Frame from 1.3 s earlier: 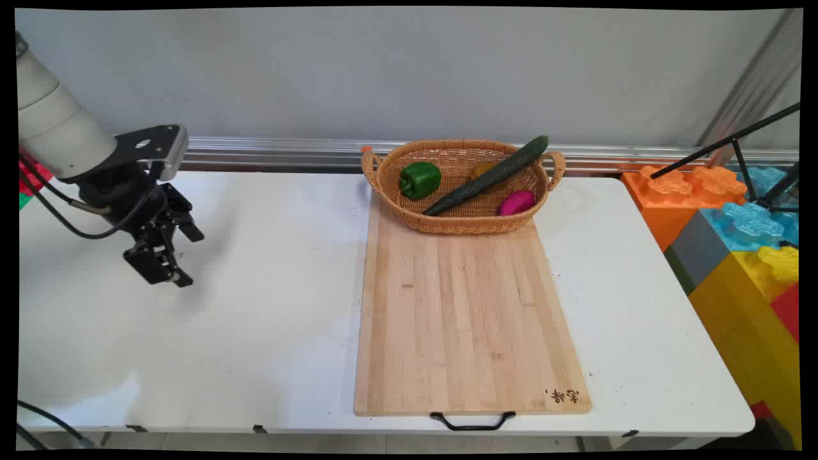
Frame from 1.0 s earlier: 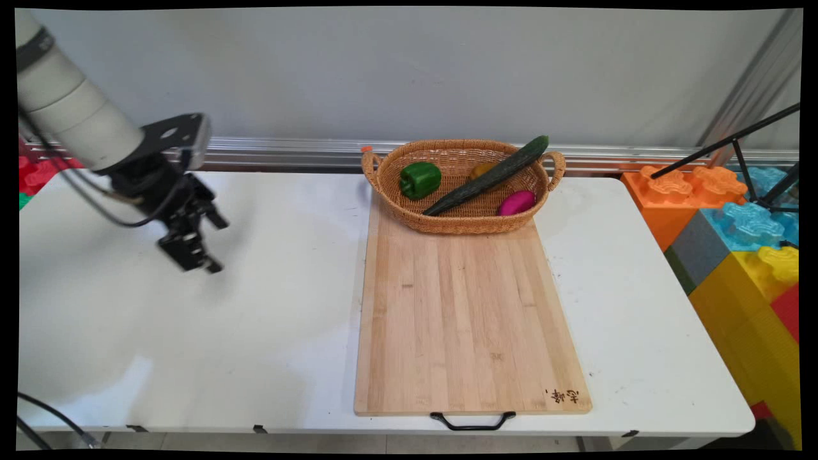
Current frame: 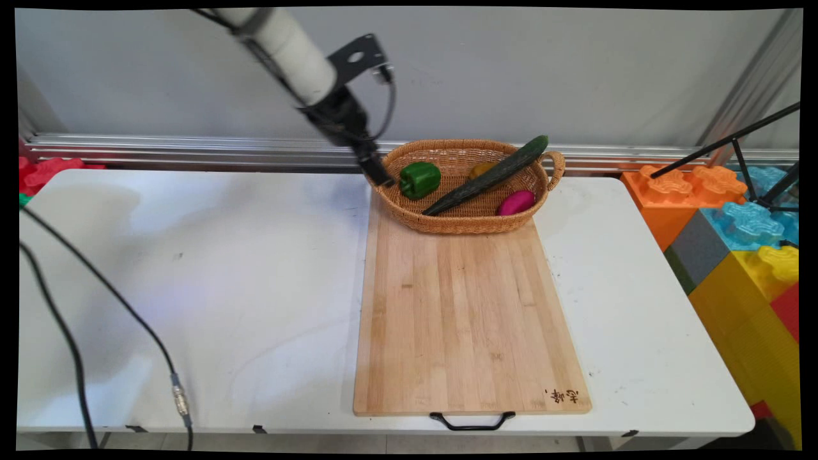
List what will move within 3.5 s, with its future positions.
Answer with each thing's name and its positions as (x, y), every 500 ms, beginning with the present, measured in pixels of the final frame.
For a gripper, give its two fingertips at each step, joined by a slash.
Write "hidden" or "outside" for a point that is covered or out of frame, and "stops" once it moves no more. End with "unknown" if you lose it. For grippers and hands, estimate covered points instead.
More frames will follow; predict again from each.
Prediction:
dark green cucumber: (491, 176) (491, 176) (491, 176) (490, 174) (488, 158) (497, 145) (500, 183) (492, 216)
black two-finger gripper: (389, 185)/(385, 172) (438, 187)/(431, 174) (471, 196)/(460, 180) (478, 196)/(467, 180) (481, 176)/(474, 162) (489, 163)/(483, 150) (484, 204)/(479, 190) (474, 238)/(469, 222)

